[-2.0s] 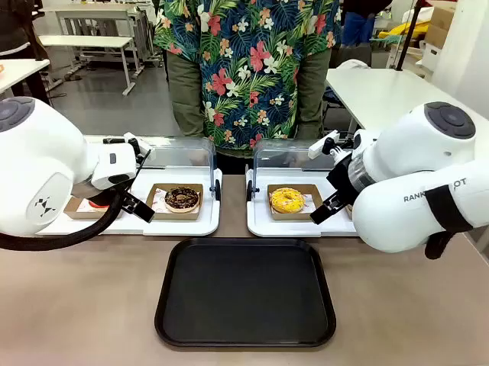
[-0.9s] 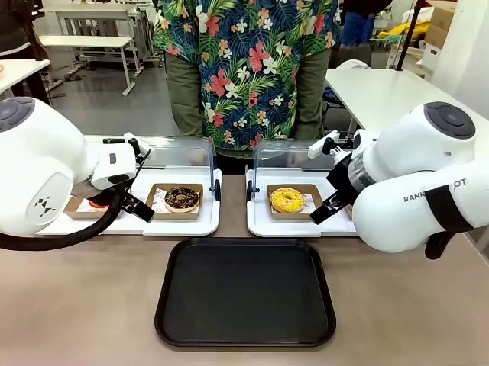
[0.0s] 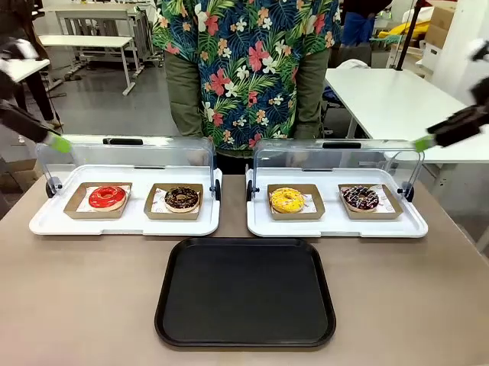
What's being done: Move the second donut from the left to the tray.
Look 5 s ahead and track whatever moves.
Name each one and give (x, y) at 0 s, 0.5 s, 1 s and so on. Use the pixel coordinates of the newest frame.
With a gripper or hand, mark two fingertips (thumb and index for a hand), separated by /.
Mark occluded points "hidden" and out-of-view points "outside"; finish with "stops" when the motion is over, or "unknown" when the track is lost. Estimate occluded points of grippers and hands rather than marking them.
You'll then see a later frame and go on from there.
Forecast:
robot's left gripper: (65, 150)/(58, 139) outside/(9, 141) outside outside stops
robot's right gripper: (431, 135)/(418, 147) outside outside outside stops

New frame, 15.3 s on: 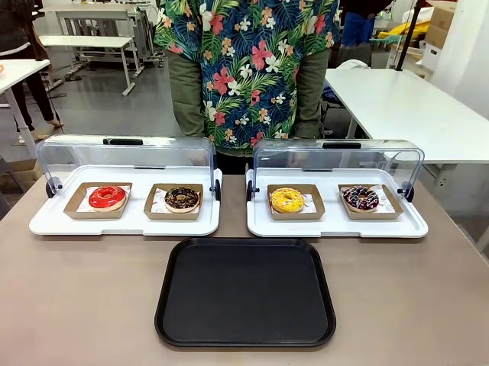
person's hand: outside outside outside outside outside outside outside (192, 112)/(193, 133) (184, 116)/(183, 138) (181, 119)/(179, 140) (179, 117)/(178, 140)

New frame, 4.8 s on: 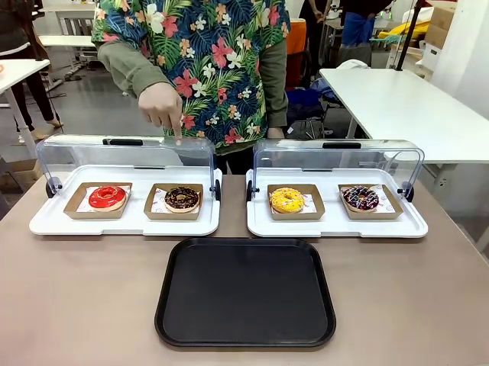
robot's left gripper: outside outside (47, 150)/(55, 125) (112, 190)/(124, 164) (140, 214)/(149, 188) (152, 214)/(158, 190) (153, 217)/(160, 192) (152, 219)/(159, 195) (150, 223)/(159, 200) (154, 224)/(160, 207) (153, 223)/(157, 212)

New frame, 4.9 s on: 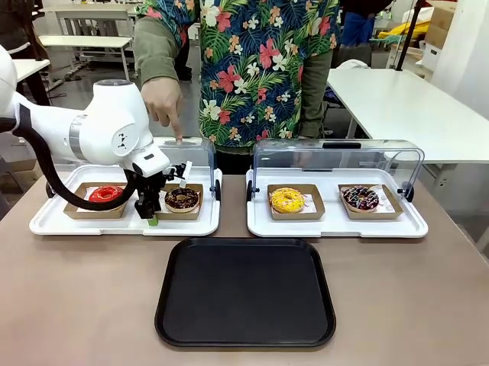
chocolate sprinkle donut in paper box: (175, 201) (175, 200) (175, 199) (176, 195) (170, 188) (180, 199) (209, 217) (241, 239) (249, 258) (246, 268) (247, 274)
person's hand: (180, 115)/(180, 140) (191, 124)/(189, 140) (206, 134)/(201, 140) outside outside outside outside outside outside outside outside
robot's left gripper: (154, 220)/(157, 213) (155, 219)/(156, 217) (154, 217)/(154, 216) (155, 212)/(155, 211) (145, 200)/(145, 199) (156, 220)/(156, 219) (187, 239)/(187, 238) (215, 265)/(215, 264) (220, 281)/(220, 280) (219, 291)/(219, 291) (220, 301)/(221, 300)

